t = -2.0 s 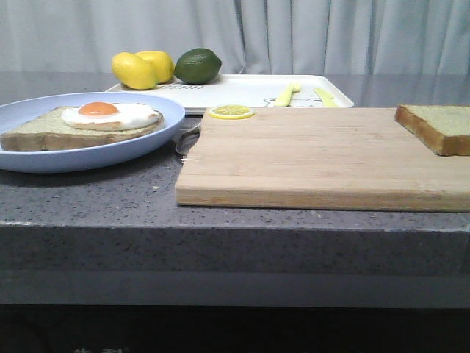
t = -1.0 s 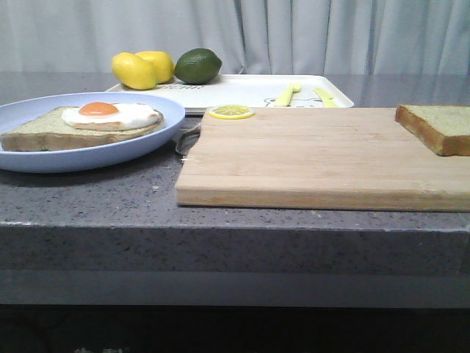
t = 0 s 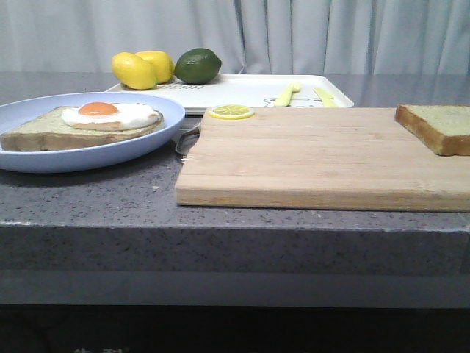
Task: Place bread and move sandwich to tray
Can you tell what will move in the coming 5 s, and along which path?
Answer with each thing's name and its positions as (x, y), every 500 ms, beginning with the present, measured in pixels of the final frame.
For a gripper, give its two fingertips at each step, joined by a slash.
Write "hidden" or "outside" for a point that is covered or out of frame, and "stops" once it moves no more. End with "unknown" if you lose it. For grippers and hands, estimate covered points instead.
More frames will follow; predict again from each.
plain bread slice: (449, 129) (449, 129) (449, 129) (449, 129) (449, 129) (449, 129) (449, 129) (451, 122) (456, 93) hidden (84, 29)

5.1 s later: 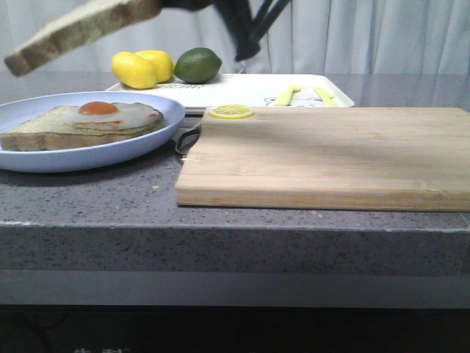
plain bread slice: (84, 29) (71, 98) (70, 103) (70, 103) (70, 103) (70, 103) (70, 103) (70, 103) (70, 103) (65, 100) (63, 66)
light blue plate: (79, 133) (79, 133) (79, 133) (79, 133) (79, 133) (79, 133) (79, 133) (79, 133) (79, 133) (74, 131) (67, 98)
bread slice with fried egg: (84, 128) (84, 128) (84, 128) (84, 128) (84, 128) (84, 128) (84, 128) (84, 128) (83, 128) (78, 126) (72, 97)
right gripper: (136, 0)/(153, 5) (115, 68)/(135, 79) (112, 67)/(142, 98) (154, 3)/(191, 35) outside outside outside outside outside outside outside

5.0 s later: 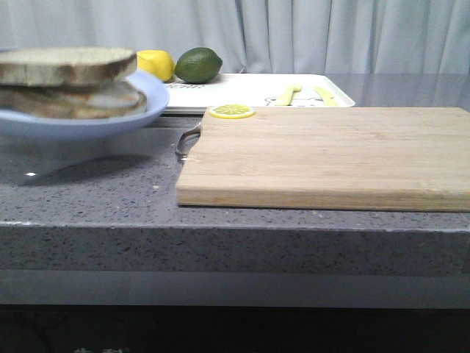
plain bread slice: (60, 66) (109, 64) (157, 63) (205, 61) (210, 64) (216, 67) stops
light blue plate: (65, 99) (113, 92) (161, 86) (209, 79) (214, 83) (219, 86) stops
bread slice with fried egg: (70, 97) (118, 90) (166, 84) (214, 77) (218, 80) (222, 83) stops
left gripper: outside outside outside (156, 79)/(147, 86) (153, 62)/(145, 69) (149, 46)/(142, 53) (147, 36)/(141, 43) outside outside outside outside

